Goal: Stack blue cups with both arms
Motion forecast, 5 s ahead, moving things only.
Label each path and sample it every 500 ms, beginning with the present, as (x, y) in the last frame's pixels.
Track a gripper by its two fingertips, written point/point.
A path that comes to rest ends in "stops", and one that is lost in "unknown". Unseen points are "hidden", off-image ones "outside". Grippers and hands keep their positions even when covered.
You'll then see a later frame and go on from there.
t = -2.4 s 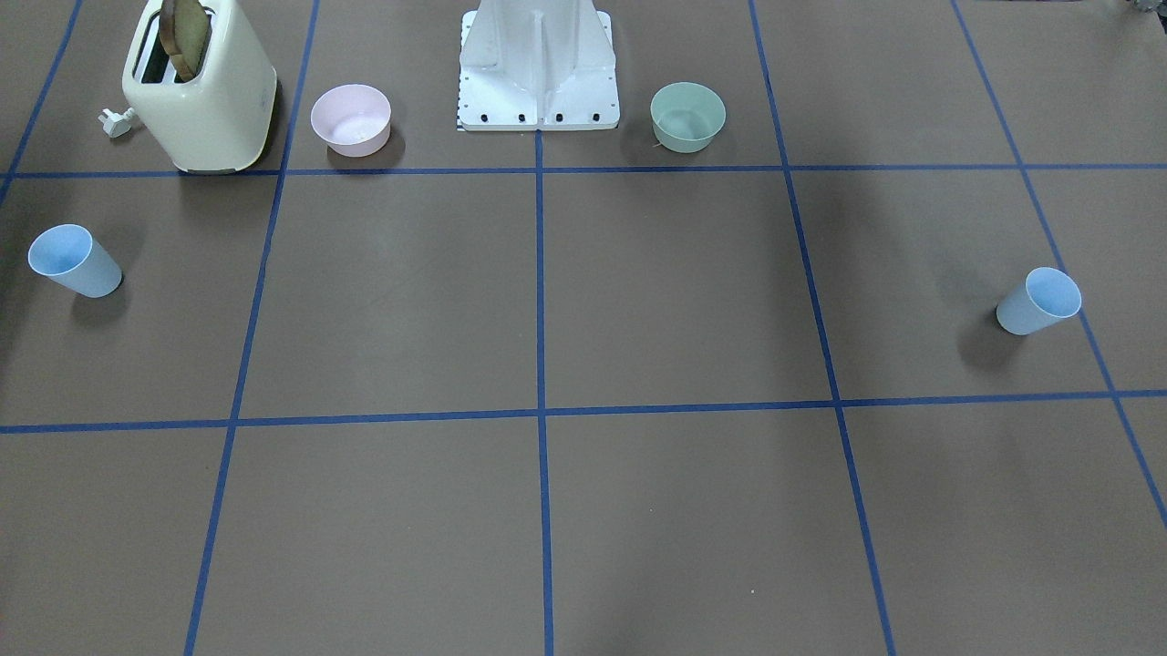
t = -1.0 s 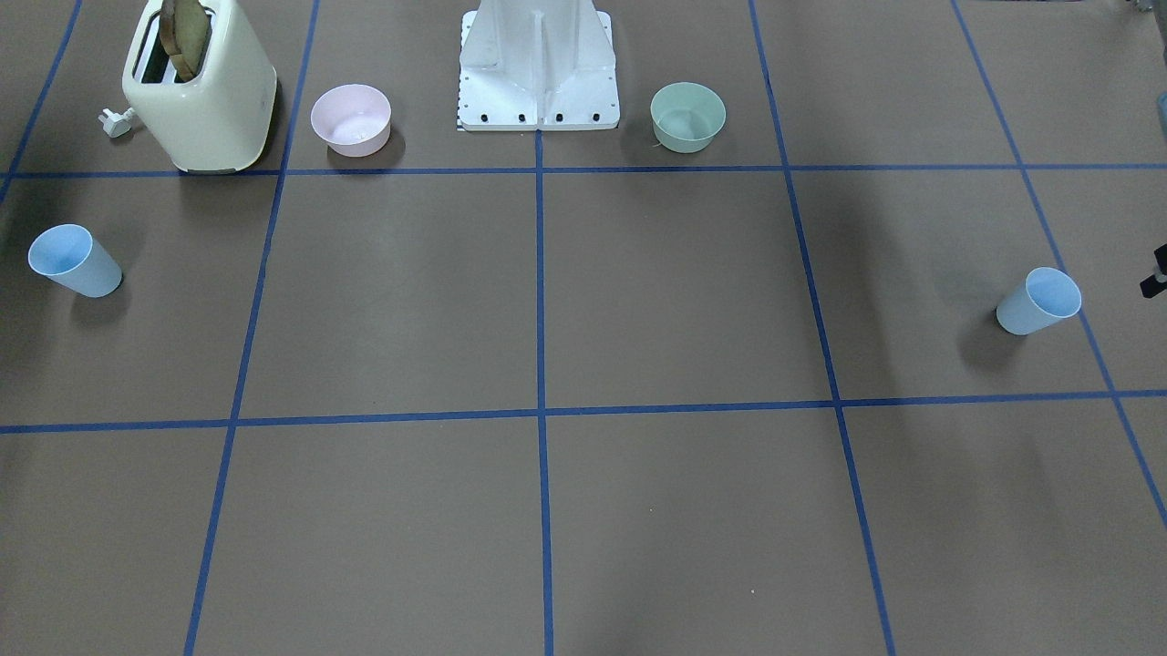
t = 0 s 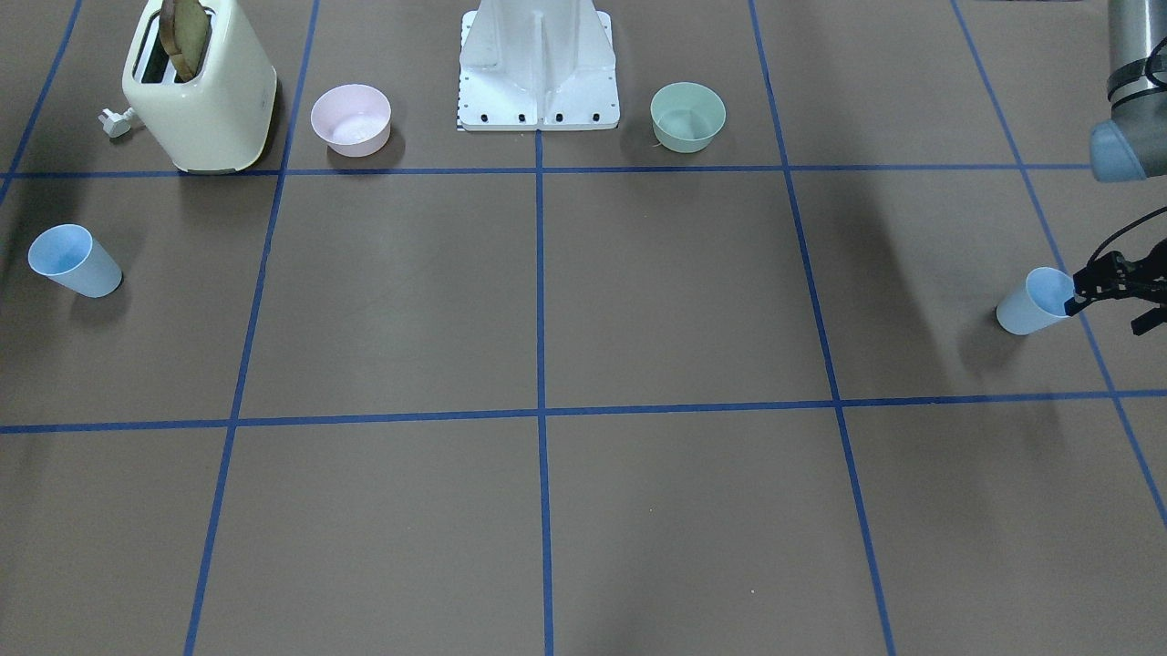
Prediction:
light blue cup: (1038, 301) (1038, 301) (1036, 300) (1016, 296) (997, 291) (956, 288) (881, 287) (806, 286) (756, 285) (740, 281) (705, 280)
robot's left gripper: (1132, 331)/(1070, 313) (1118, 318)/(1058, 298) (1089, 316)/(1044, 300) (1052, 312)/(1051, 312) (1029, 309)/(1028, 308) (991, 299)/(989, 299) (916, 303)/(914, 303) (823, 298)/(821, 298) (779, 292)/(777, 292) (768, 291)/(766, 290) (735, 285)/(733, 285)
robot's right gripper: outside outside outside outside outside outside (19, 249)/outside (30, 239)/outside (46, 246)/outside (51, 242)/outside (43, 251)/(28, 254)

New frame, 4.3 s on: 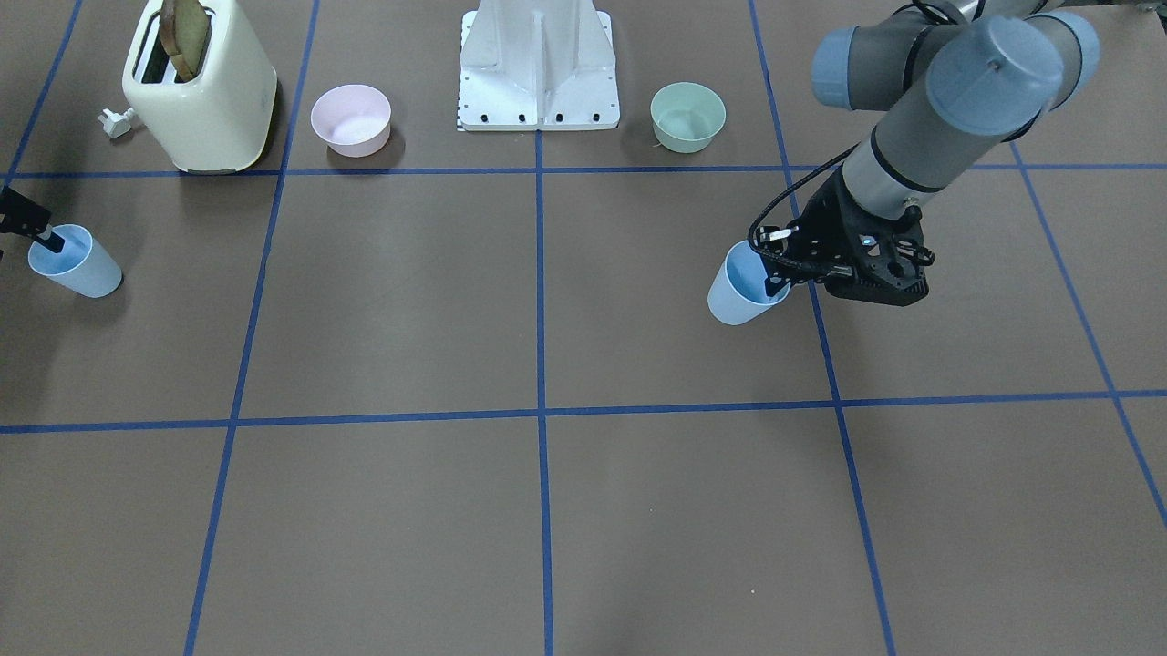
light blue cup: (748, 282) (722, 279) (656, 282) (586, 285) (546, 289) (534, 288) stops
light blue cup: (75, 261) (73, 256) (76, 284) (79, 316) (90, 349) (99, 364) (147, 360) (250, 341) (445, 290) (513, 265) (535, 259)
robot's left gripper: (772, 291)/(770, 291) (749, 288)/(747, 288) (681, 283)/(679, 282) (602, 286)/(600, 286) (566, 291)/(564, 291) (562, 291)/(560, 290) (577, 287)/(535, 281) (711, 299)/(646, 282) (931, 356)/(862, 332) (1075, 391)/(1001, 366) (1095, 392)/(1021, 368)
robot's right gripper: (50, 243)/outside (49, 247)/(16, 254) (40, 263)/(38, 264) (47, 318)/(45, 319) (59, 360)/(57, 360) (66, 369)/(63, 369) (85, 373)/(82, 373) (226, 344)/(223, 344) (429, 287)/(426, 287) (501, 254)/(499, 254) (506, 250)/(503, 250)

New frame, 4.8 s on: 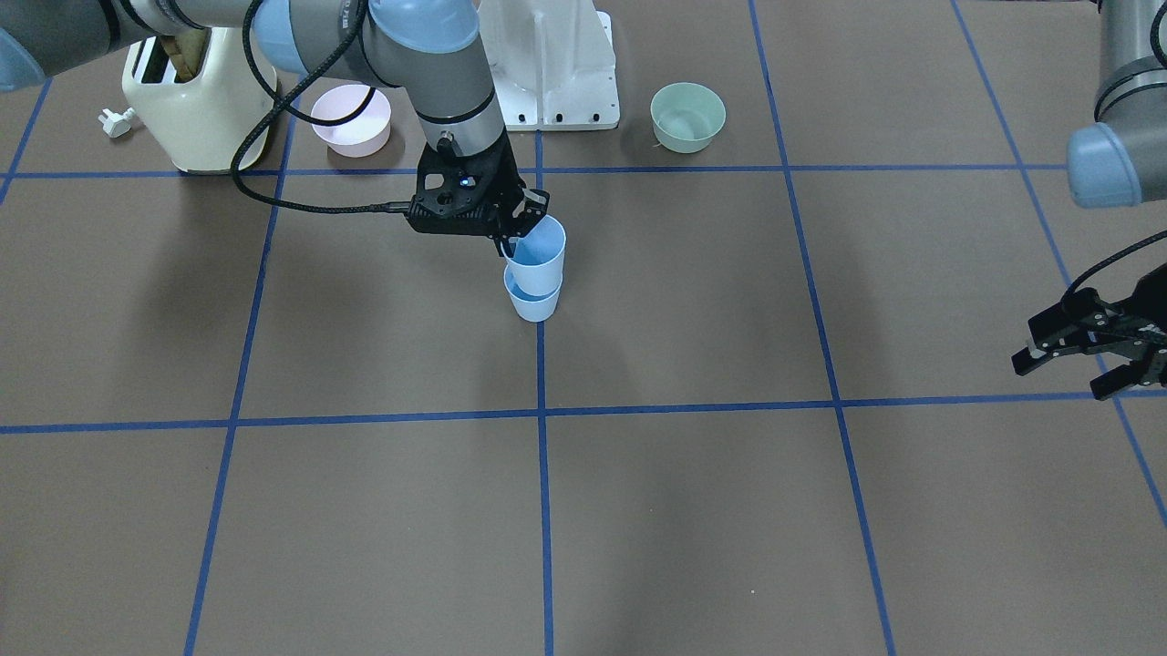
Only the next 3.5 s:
light blue cup: (536, 255) (534, 264) (532, 273) stops
robot's left gripper: (1091, 392)/(1018, 368) (1095, 392)/(1022, 368) (1095, 392)/(1021, 369) (1099, 391)/(1026, 367) outside/(1115, 355) outside outside outside
robot's right gripper: (507, 250)/(504, 250) (505, 251)/(502, 250) (503, 252)/(499, 252) (488, 278)/(445, 279) (263, 346)/(175, 355) outside outside outside

